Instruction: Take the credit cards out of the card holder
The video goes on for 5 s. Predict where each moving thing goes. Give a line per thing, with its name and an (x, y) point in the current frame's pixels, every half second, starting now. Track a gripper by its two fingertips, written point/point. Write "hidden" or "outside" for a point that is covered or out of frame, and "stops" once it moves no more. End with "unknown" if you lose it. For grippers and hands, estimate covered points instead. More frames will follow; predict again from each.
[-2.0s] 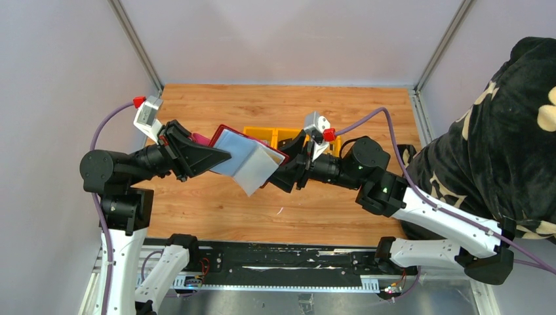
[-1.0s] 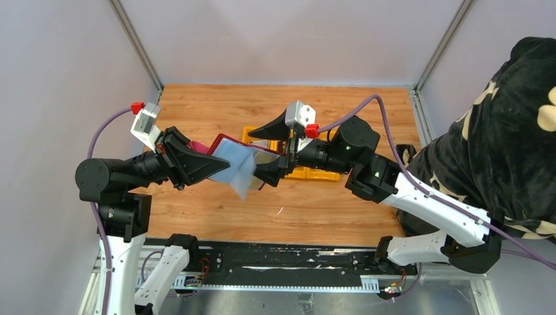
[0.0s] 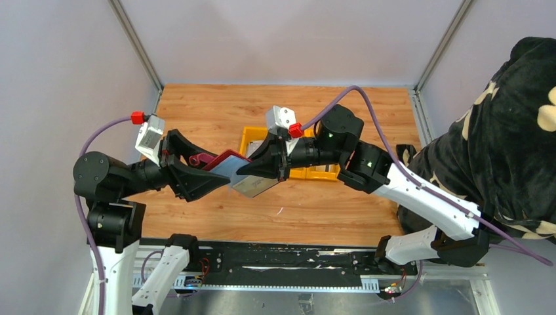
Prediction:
red card holder with blue sleeves: (239, 172) (239, 165) (239, 160) (240, 164) (242, 169) (243, 177) (238, 181) (235, 191) (233, 193) (232, 175) (234, 162)
gold credit card: (254, 184) (253, 180) (251, 178) (250, 182) (250, 187) (249, 194) (241, 197) (235, 205) (231, 207) (224, 185) (222, 170)
robot's left gripper: (227, 160)/(229, 177) (222, 159)/(231, 188) (219, 158)/(227, 171) (221, 158)/(221, 159) (224, 168)/(225, 168) (223, 162)/(232, 188) (228, 167)/(229, 168) (231, 186)/(231, 186) (230, 180)/(233, 197) (226, 166)/(235, 189) (231, 165)/(232, 168)
robot's right gripper: (236, 168)/(236, 168) (244, 158)/(244, 158) (237, 153)/(237, 153) (239, 163)/(239, 156) (234, 168)/(233, 159) (231, 166)/(231, 165) (231, 170)/(231, 169) (237, 186)/(233, 175) (239, 189)/(239, 188) (251, 160)/(251, 159) (258, 149)/(258, 147)

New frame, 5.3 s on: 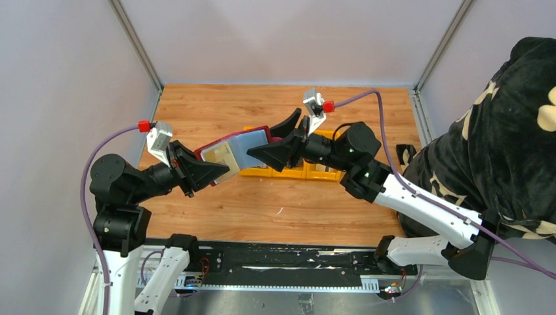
red card holder with blue sleeves: (235, 154) (240, 167) (244, 178) (246, 176) (248, 174) (243, 151) (237, 147) (241, 148) (241, 149) (241, 150) (243, 155)
gold credit card: (221, 162) (223, 173) (226, 182) (230, 180) (234, 177) (231, 155) (229, 152) (232, 154) (232, 155) (233, 156) (233, 161)
robot's left gripper: (228, 164)/(229, 165) (227, 177)/(228, 179) (231, 178)/(232, 187) (231, 182)/(231, 190) (231, 183)/(231, 183) (230, 163)/(230, 163) (229, 160)/(229, 160) (231, 163)/(231, 163) (231, 163)/(231, 163) (233, 165)/(233, 167) (233, 165)/(233, 167)
robot's right gripper: (248, 150)/(252, 136) (244, 168)/(244, 166) (254, 176)/(254, 175) (257, 169)/(256, 169) (259, 179)/(257, 172) (279, 142)/(282, 130) (252, 157)/(252, 148) (251, 159)/(248, 152) (243, 164)/(242, 161) (240, 161)/(240, 161) (240, 167)/(240, 167)

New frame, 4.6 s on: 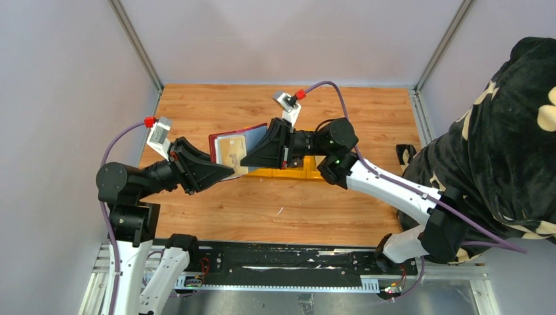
red card holder with blue sleeves: (241, 151) (244, 156) (247, 157) (244, 157) (241, 158) (241, 161) (241, 168) (241, 176) (245, 182) stops
gold credit card: (233, 156) (236, 161) (243, 162) (246, 161) (265, 160) (302, 140) (319, 147) (322, 155) stops
robot's left gripper: (233, 164)/(234, 168) (233, 166)/(233, 167) (232, 166)/(232, 167) (229, 163)/(229, 164) (226, 166)/(226, 166) (223, 169)/(223, 170) (222, 176)/(222, 177) (220, 183)/(220, 184) (222, 183)/(222, 184) stops
robot's right gripper: (240, 162)/(240, 162) (242, 168)/(242, 168) (249, 171)/(249, 170) (242, 166)/(242, 165) (266, 165)/(266, 165) (303, 136)/(303, 136) (321, 152)/(321, 152) (319, 156)/(323, 155) (316, 133)/(331, 132) (280, 143)/(278, 124) (279, 201)/(266, 170)

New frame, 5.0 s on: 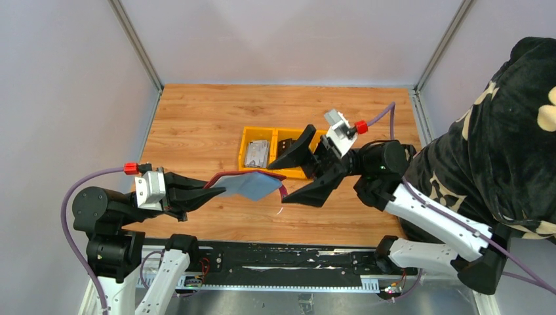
red card holder with blue sleeves: (248, 184) (236, 175) (228, 164) (231, 163) (237, 163) (248, 156) (263, 180) (261, 212) (259, 220) stops
robot's left gripper: (225, 185)/(225, 186) (222, 174)/(222, 175) (208, 154)/(210, 155) (217, 156)/(218, 157) (225, 171)/(225, 172) (221, 161)/(234, 190) (205, 140)/(228, 156) (186, 143)/(213, 151) (186, 145)/(212, 151) (193, 160)/(216, 166) (192, 158)/(215, 163)
robot's right gripper: (281, 198)/(267, 167) (241, 186)/(243, 176) (234, 179)/(235, 177) (238, 161)/(239, 160) (245, 150)/(246, 150) (251, 142)/(252, 141) (281, 180)/(281, 179) (268, 221)/(278, 211) (295, 177)/(315, 167) (346, 168)/(370, 168) (382, 164)/(407, 171)

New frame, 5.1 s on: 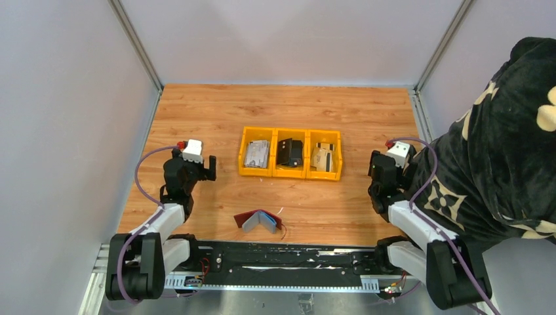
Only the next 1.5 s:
robot's right gripper: (384, 164)/(408, 172) (379, 158)/(403, 164) (371, 158)/(395, 162) (370, 158)/(395, 161)

